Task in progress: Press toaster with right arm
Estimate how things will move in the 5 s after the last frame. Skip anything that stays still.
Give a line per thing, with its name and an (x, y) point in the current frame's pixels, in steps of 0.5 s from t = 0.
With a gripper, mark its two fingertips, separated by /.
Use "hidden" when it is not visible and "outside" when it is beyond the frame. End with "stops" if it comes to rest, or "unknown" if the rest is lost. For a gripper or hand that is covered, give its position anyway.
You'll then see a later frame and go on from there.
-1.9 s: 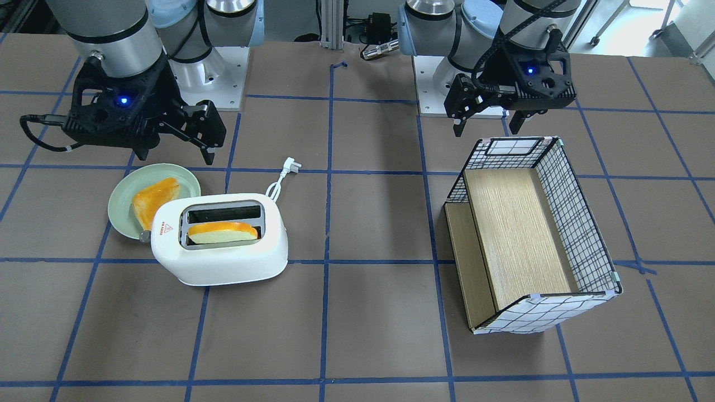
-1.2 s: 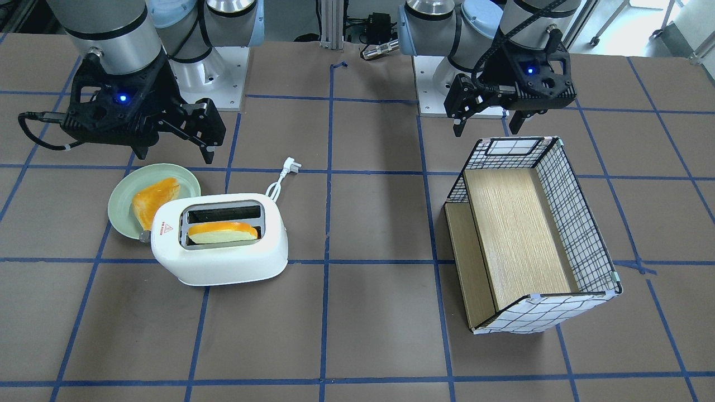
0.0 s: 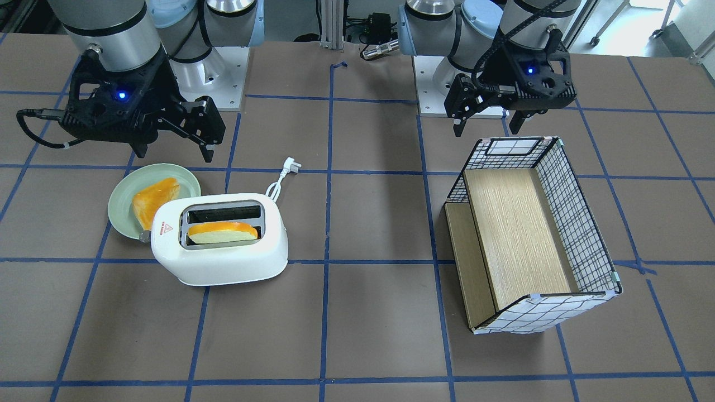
robot's right gripper: (207, 157)/(147, 153) (207, 157)/(146, 153) (207, 157)/(146, 152) (207, 158)/(146, 153) (193, 162)/(163, 159) (178, 162)/(178, 162) (129, 171)/(129, 171) (68, 177)/(68, 177) (95, 204)/(94, 204) (124, 235)/(124, 235) (132, 239)/(132, 239)

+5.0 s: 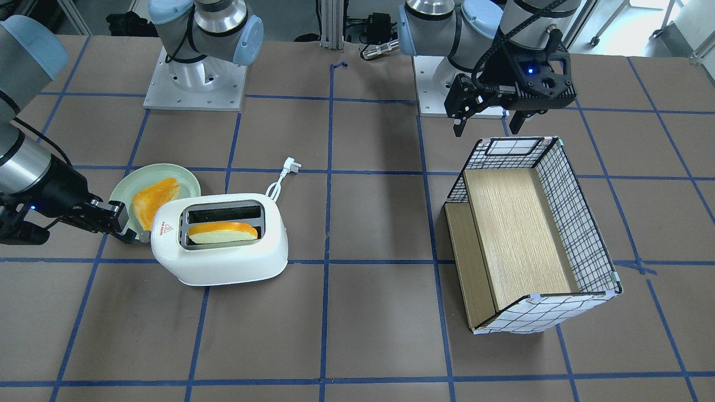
robot's right gripper: (132, 239)/(132, 239) (126, 243)/(126, 243) (135, 242)/(134, 242) (140, 241)/(140, 241) (144, 241)/(144, 241) (148, 242)/(148, 243) (151, 246)/(151, 246) (155, 247)/(155, 247) (156, 248)/(156, 248) (157, 249)/(157, 249) (150, 247)/(150, 247)

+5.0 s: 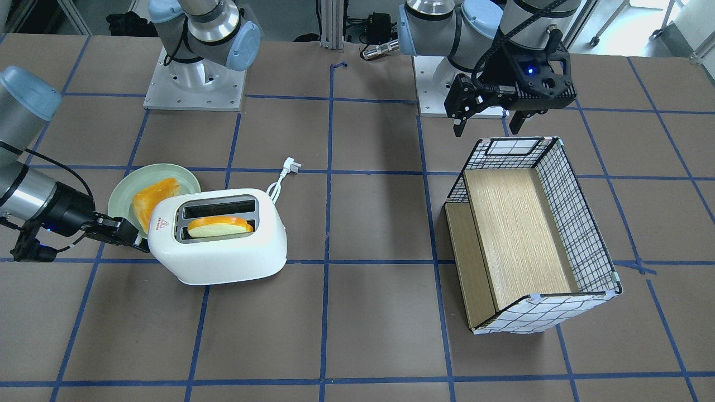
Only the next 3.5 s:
robot's right gripper: (150, 247)/(150, 247) (136, 234)/(136, 234) (113, 211)/(113, 211) (88, 174)/(88, 174) (129, 152)/(129, 152) (176, 158)/(174, 158) (198, 162)/(150, 160) (204, 159)/(142, 158)

